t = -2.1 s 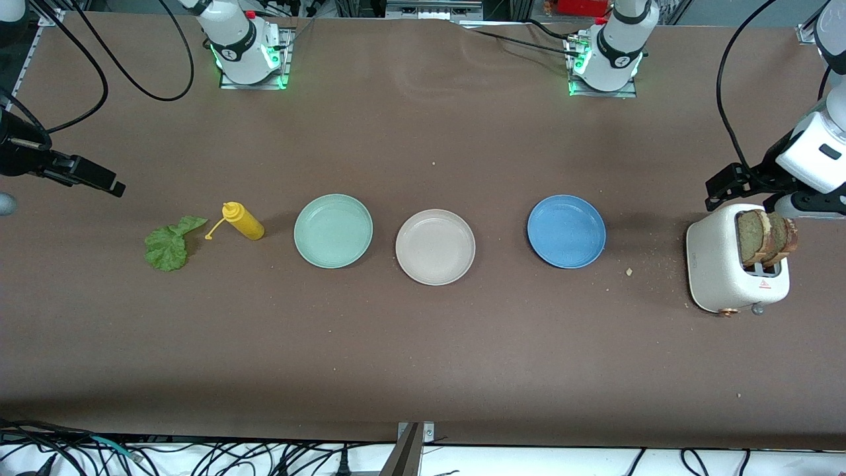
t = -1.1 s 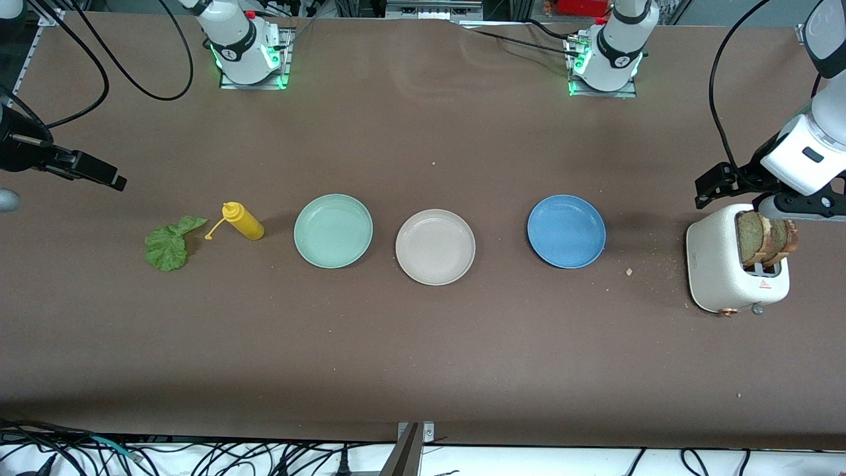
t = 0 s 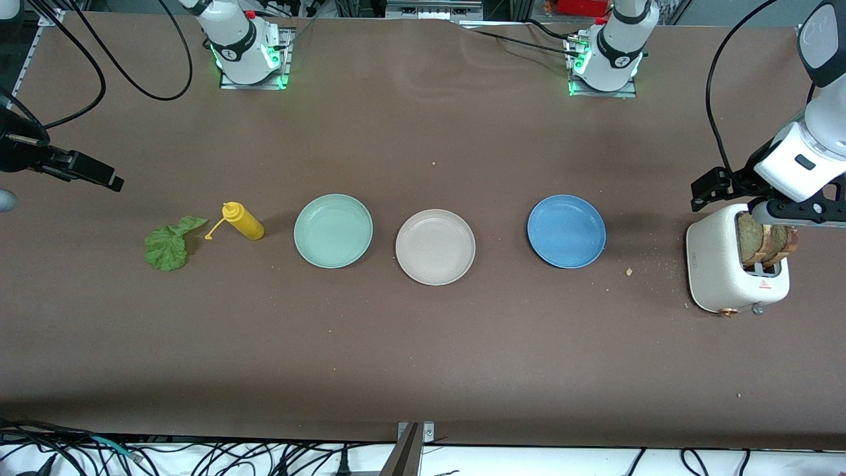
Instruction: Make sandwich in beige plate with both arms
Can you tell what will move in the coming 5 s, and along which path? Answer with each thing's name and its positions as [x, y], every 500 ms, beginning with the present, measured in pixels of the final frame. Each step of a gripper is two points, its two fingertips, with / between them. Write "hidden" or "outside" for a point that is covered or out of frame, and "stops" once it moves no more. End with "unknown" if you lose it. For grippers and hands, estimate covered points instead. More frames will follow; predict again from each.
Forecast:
robot's left gripper: [695, 206]/[747, 208] [694, 206]/[747, 209] [700, 207]/[753, 208] [701, 207]/[754, 208] [712, 208]/[766, 209] [713, 208]/[766, 209] [711, 206]/[764, 207] [713, 206]/[766, 207] [718, 207]/[773, 207] [722, 208]/[776, 206] [703, 217]/[754, 215]

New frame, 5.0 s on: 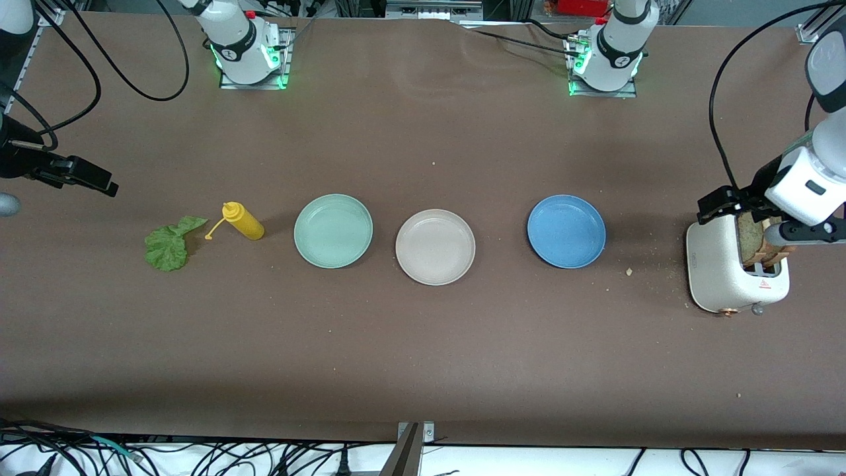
brown bread slice: [751, 237] [751, 237] [751, 237] [751, 237] [751, 237] [751, 237] [753, 234] [768, 228] [728, 227] [623, 232] [526, 236]
robot's left gripper: [701, 219]/[751, 217] [725, 225]/[774, 220] [743, 236]/[791, 236] [734, 248]/[778, 248] [736, 243]/[779, 243] [732, 240]/[772, 241] [748, 235]/[757, 236] [783, 222]/[790, 223] [763, 228]/[768, 229] [646, 236]/[649, 237] [532, 241]/[534, 242]

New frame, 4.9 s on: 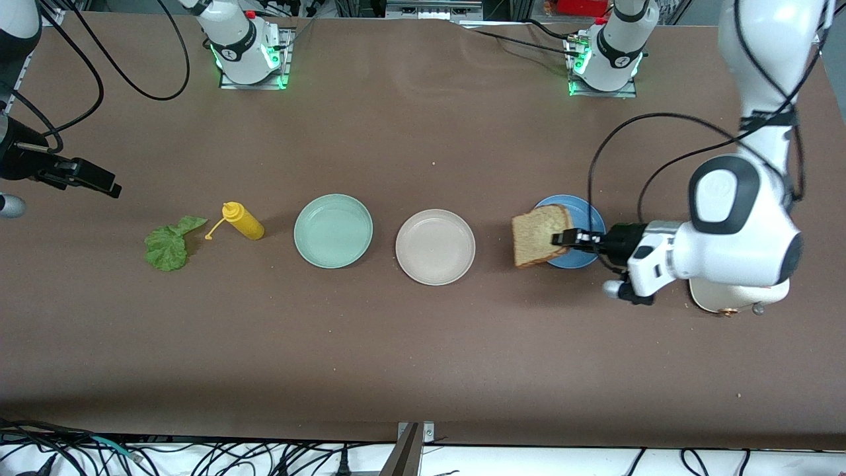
brown bread slice: [541, 235] [469, 240] [440, 238] [438, 239] [440, 242] stops
robot's left gripper: [550, 238]/[552, 239] [477, 245]/[479, 246] [444, 242]/[446, 243] [440, 240]/[446, 243] [443, 246]/[463, 254] [494, 272]/[516, 279] [580, 294]/[611, 302] [645, 272]/[687, 280] [694, 249]/[742, 256] [704, 245]/[754, 248] [702, 246]/[751, 250]
robot's right gripper: [68, 185]/[116, 193] [69, 186]/[117, 193] [69, 186]/[117, 193] [69, 186]/[117, 193] [73, 188]/[121, 195] [106, 210]/[150, 198] [123, 222]/[151, 190] [158, 229]/[174, 191] [187, 230]/[196, 194] [209, 223]/[216, 189] [217, 227]/[225, 194]

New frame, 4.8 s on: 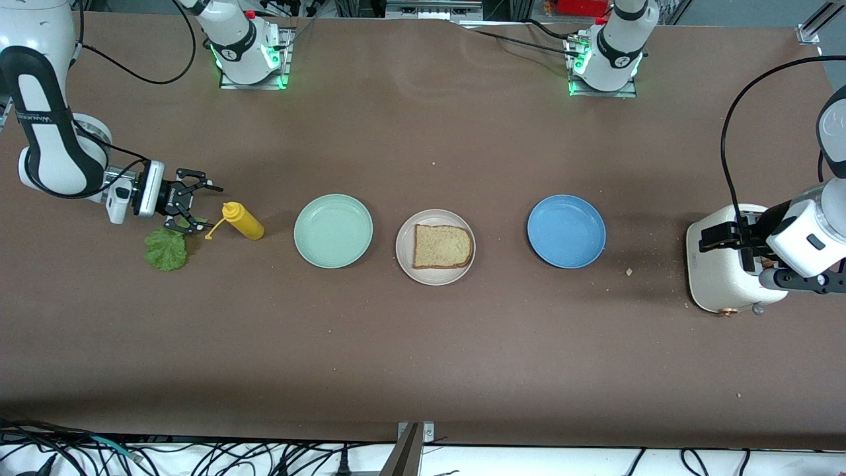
yellow mustard bottle: [243, 221] [243, 221] [243, 221] [243, 221] [244, 229] [268, 256] [305, 259] [332, 250] [347, 229] [362, 228] [370, 229]
robot's right gripper: [215, 224]/[222, 191] [223, 229]/[230, 196] [232, 231]/[240, 198] [242, 236]/[250, 204] [254, 239]/[257, 227] [273, 264]/[276, 257] [296, 269]/[299, 265] [326, 255]/[328, 251] [343, 232]/[345, 228] [351, 233]/[352, 230] [362, 233]/[362, 230]

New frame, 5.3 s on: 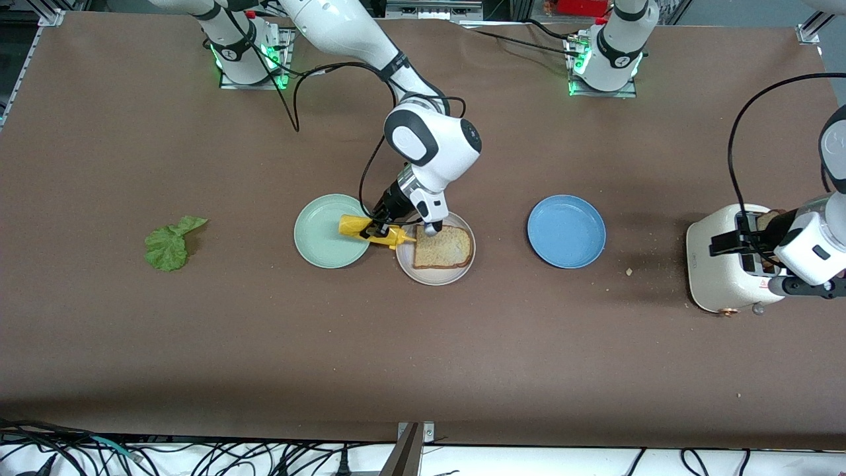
brown bread slice: [773, 237] [773, 237] [773, 237] [775, 237] [777, 238] [781, 246] [760, 260] [728, 268] [703, 267] [686, 260] [681, 244]
yellow mustard bottle: [373, 230] [336, 239] [256, 251] [206, 246] [211, 229] [217, 224] [220, 223] [224, 223] [229, 224] stops
robot's left gripper: [712, 250]/[760, 251] [753, 242]/[802, 246] [772, 240]/[818, 244] [782, 233]/[825, 236] [778, 234]/[791, 235] [779, 244]/[783, 244] [776, 257]/[780, 257] [722, 261]/[726, 262] [701, 259]/[705, 260] [694, 253]/[697, 254] [689, 240]/[692, 240]
robot's right gripper: [363, 235]/[363, 232] [334, 242]/[336, 239] [241, 248]/[244, 243] [210, 249]/[212, 244] [223, 234]/[224, 229] [228, 230]/[229, 225] [227, 230]/[228, 225] [240, 228]/[241, 223] [241, 231]/[243, 223] [231, 245]/[238, 213] [221, 248]/[229, 212]

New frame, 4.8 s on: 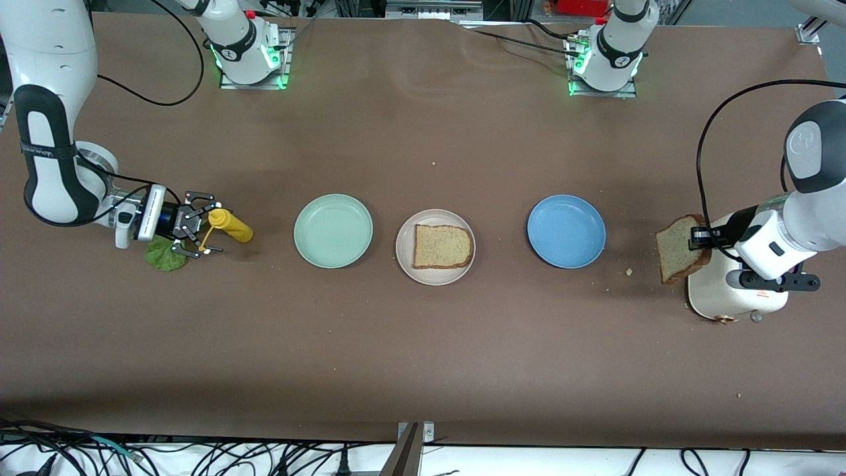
brown bread slice: [682, 249] [681, 237] [683, 232] [679, 228] stops
green lettuce leaf: [169, 245] [169, 245] [169, 245] [169, 245] [169, 245] [169, 245] [167, 243] [159, 243] [150, 236] [142, 218] [208, 219]
robot's left gripper: [690, 243]/[694, 243] [690, 231]/[694, 231] [690, 228]/[694, 228] [686, 226]/[690, 226] stops
robot's right gripper: [224, 248]/[232, 213] [205, 243]/[212, 207] [157, 234]/[169, 198] [109, 230]/[136, 207] [132, 229]/[166, 226] [153, 227]/[186, 227] [154, 229]/[182, 230] [164, 231]/[172, 231] [160, 222]/[163, 222] [143, 198]/[145, 198] [221, 197]/[223, 196]

